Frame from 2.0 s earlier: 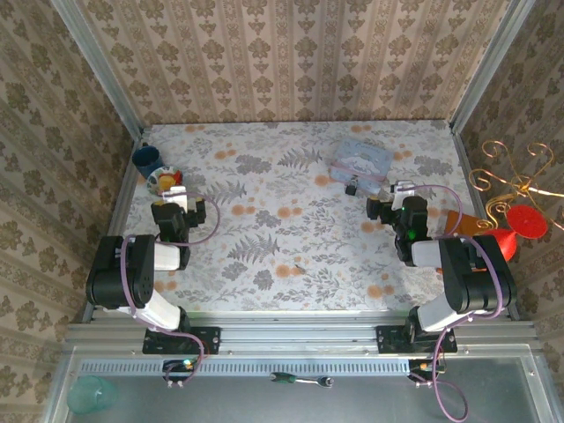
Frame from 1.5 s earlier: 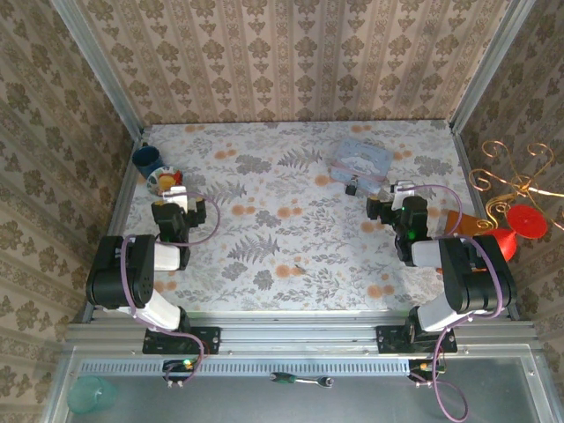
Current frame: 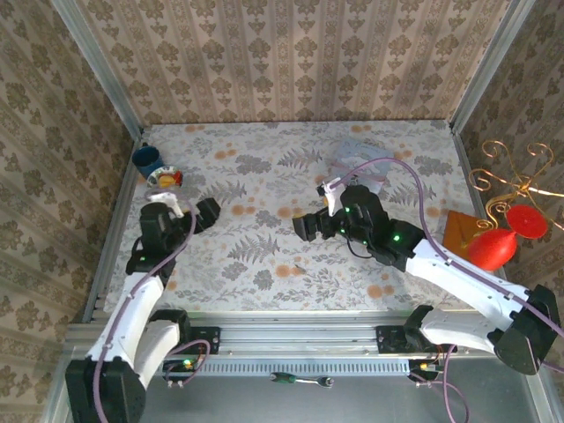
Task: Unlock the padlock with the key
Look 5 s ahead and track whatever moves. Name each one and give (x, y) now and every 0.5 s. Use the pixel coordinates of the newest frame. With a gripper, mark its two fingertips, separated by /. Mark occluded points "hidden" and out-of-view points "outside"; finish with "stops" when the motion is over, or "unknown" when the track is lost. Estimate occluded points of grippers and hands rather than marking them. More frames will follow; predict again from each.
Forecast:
small metal key: (300, 269) hidden hidden hidden hidden (289, 241) (285, 241) (279, 240) (276, 240) (276, 240) (267, 235)
robot's left gripper: (190, 211)/(214, 201) (213, 234)/(237, 230) (207, 228)/(233, 224) (205, 227)/(231, 224) (206, 227)/(232, 223) (225, 222)/(245, 222) (263, 229)/(272, 235) (271, 230)/(277, 236) (272, 228)/(275, 231) stops
robot's right gripper: (296, 218)/(323, 202) (287, 256)/(317, 249) (294, 272)/(315, 270) (298, 272)/(310, 271) (303, 269)/(304, 269) (298, 258)/(299, 258) (287, 240)/(288, 240) (281, 240)/(281, 239) (279, 244)/(279, 244) (278, 245)/(279, 245) (277, 244)/(284, 243)

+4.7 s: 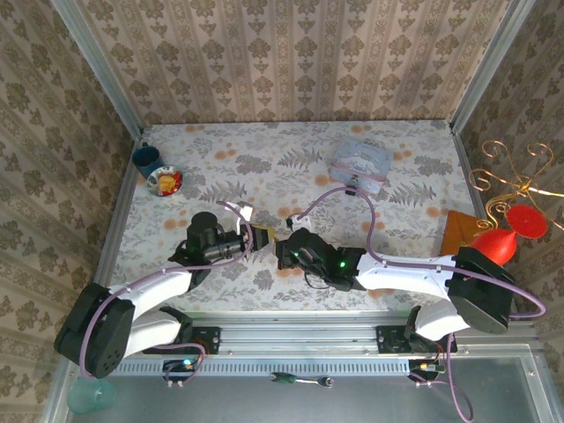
small metal key: (276, 240) (261, 232) (252, 238) (259, 242) (262, 243) (266, 241) (268, 236) (269, 231) (277, 230) (294, 234) (300, 236)
robot's left gripper: (274, 231)/(274, 231) (258, 224)/(258, 224) (249, 224)/(249, 224) (256, 234)/(257, 234) (257, 234)/(257, 234) (262, 232)/(263, 232) (268, 235)/(268, 235) (270, 232)/(270, 232) (253, 209)/(264, 207) (280, 215)/(294, 228) (297, 222)/(305, 229)
robot's right gripper: (279, 245)/(279, 245) (284, 234)/(296, 231) (264, 246)/(273, 238) (263, 253)/(270, 244) (262, 251)/(270, 240) (266, 247)/(274, 237) (271, 244)/(277, 238) (275, 241)/(276, 240) (295, 231)/(296, 231) (299, 240)/(300, 239) (295, 241)/(296, 240)

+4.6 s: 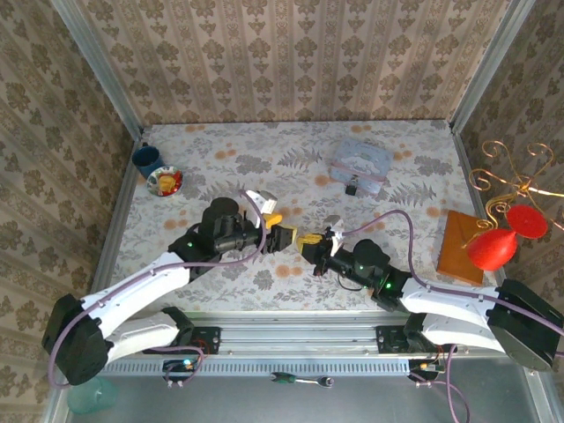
small metal key: (298, 235) (301, 236) (304, 237) (300, 233) (291, 226) (291, 220) (297, 217) (304, 219) (303, 219) stops
robot's left gripper: (282, 218)/(296, 229) (297, 222)/(305, 229) (304, 230)/(308, 233) (308, 228)/(309, 229) (290, 213)/(290, 213) (288, 212)/(288, 212) (295, 206)/(295, 206) (302, 212)/(303, 211) (303, 212)/(303, 211) (301, 209)/(301, 209) (300, 208)/(300, 208)
robot's right gripper: (299, 240)/(300, 239) (295, 240)/(296, 240) (298, 240)/(299, 239) (300, 237)/(301, 237) (308, 225)/(323, 219) (306, 221)/(314, 224) (303, 216)/(308, 219) (306, 213)/(309, 215) (304, 215)/(309, 218) (303, 218)/(306, 220) (300, 219)/(302, 220)

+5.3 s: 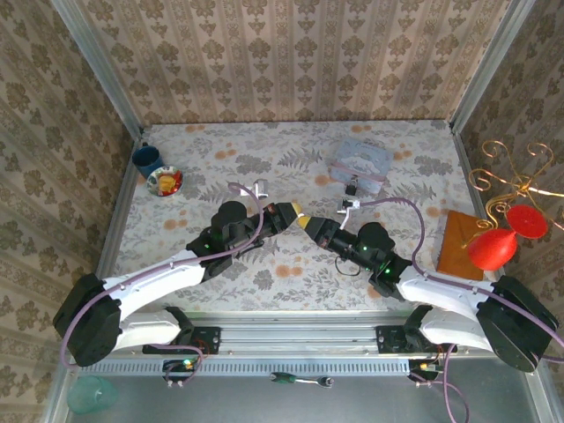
small metal key: (300, 216) (302, 220) (317, 228) (334, 236) (352, 244) (355, 246) (356, 245) (357, 241) (349, 240) (336, 237) (332, 238)
light blue tin box: (360, 165) (360, 165) (360, 165) (360, 165) (360, 165) (360, 165) (360, 165) (358, 167) (316, 182) (279, 209) (281, 214)
robot's left gripper: (300, 207)/(300, 207) (277, 205)/(287, 203) (267, 204)/(281, 201) (315, 201)/(330, 203) (335, 191)/(350, 194) (340, 188)/(358, 192) (341, 188)/(354, 191) (338, 190)/(345, 191) (297, 198)/(304, 199) (249, 236)/(257, 237) (281, 246)/(290, 248)
robot's right gripper: (301, 220)/(301, 220) (307, 221)/(307, 221) (327, 242)/(327, 241) (356, 251)/(357, 251) (358, 248)/(359, 248) (357, 249)/(357, 248) (358, 248)/(359, 248) (360, 246)/(360, 246) (353, 246)/(354, 246) (340, 242)/(340, 241) (335, 242)/(335, 242)

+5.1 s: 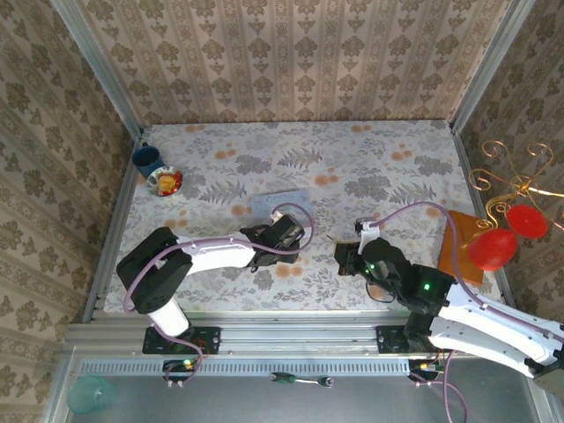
small metal key: (331, 239) (330, 241) (327, 242) (325, 244) (324, 246) (320, 249) (305, 246) (299, 241) (295, 236) stops
small black padlock: hidden (287, 243) (287, 243) hidden hidden hidden hidden hidden (285, 231) stops
light blue tin box: (283, 214) (283, 214) (283, 214) (287, 209) (284, 206) (279, 204) (283, 204) (285, 205) stops
robot's left gripper: (280, 246)/(292, 248) (268, 240)/(283, 243) (275, 249)/(288, 250) (289, 235)/(300, 235) (289, 232)/(292, 232) (274, 227)/(277, 226) (280, 222)/(282, 222) stops
robot's right gripper: (336, 244)/(337, 244) (335, 245)/(335, 245) (332, 248)/(332, 248) (330, 248)/(330, 248) (329, 251)/(329, 251) (326, 255)/(326, 255) (308, 252)/(309, 253) (295, 248)/(296, 248) (297, 239)/(297, 239) (296, 242)/(296, 242) (297, 245)/(298, 245)

